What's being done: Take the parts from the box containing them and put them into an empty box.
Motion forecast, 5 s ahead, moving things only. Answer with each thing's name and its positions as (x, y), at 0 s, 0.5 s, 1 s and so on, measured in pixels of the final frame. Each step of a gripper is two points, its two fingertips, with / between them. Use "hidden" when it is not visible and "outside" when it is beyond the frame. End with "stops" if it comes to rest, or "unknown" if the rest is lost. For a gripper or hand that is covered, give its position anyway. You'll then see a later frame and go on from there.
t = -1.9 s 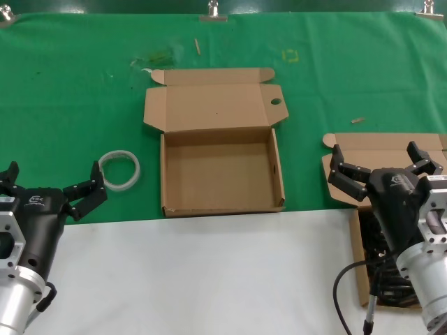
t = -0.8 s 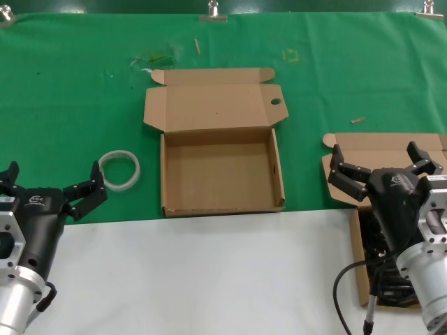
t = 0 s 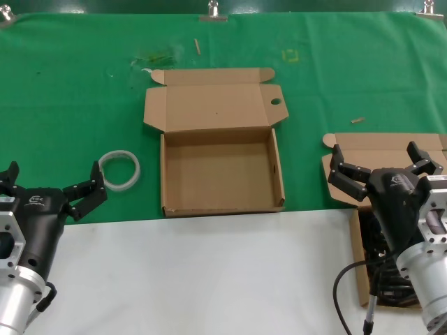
robot's right gripper: (338, 147)/(410, 145) (338, 147)/(410, 145) (338, 147)/(410, 145) (337, 148)/(409, 146) (356, 218)/(432, 221) (431, 281)/outside (428, 248)/outside (414, 240)/outside (416, 244)/outside (412, 249)/outside (412, 248)/(441, 228)

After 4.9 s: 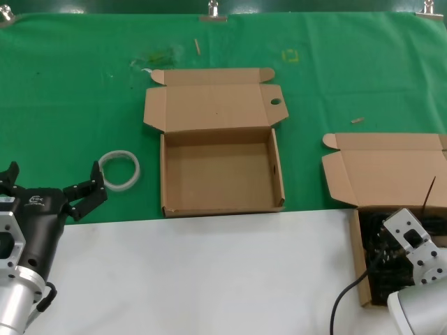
bundled black power cord: (413, 228) (415, 225) (374, 201) (333, 176) (289, 158) (250, 156) (235, 159) (227, 159) (221, 173) (218, 182) (218, 182)
robot's right gripper: (413, 248)/(442, 228) (418, 243)/(431, 234) (421, 224)/(430, 219) (354, 173)/(361, 167) (285, 160)/(289, 153) (250, 159)/(255, 152) (235, 164)/(240, 157) (228, 166)/(233, 158) (225, 170)/(236, 155) (221, 175)/(244, 147) (224, 165)/(270, 130)

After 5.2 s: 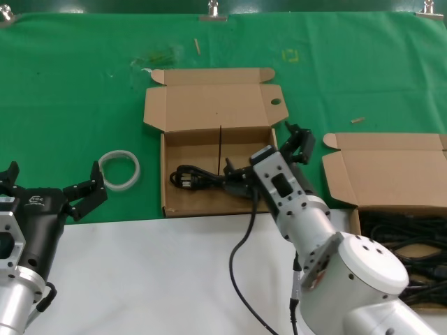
robot's right gripper: (229, 159)/(284, 126) (252, 145)/(318, 122) (284, 138)/(354, 126) (319, 142)/(391, 138) (334, 147)/(406, 145) stops

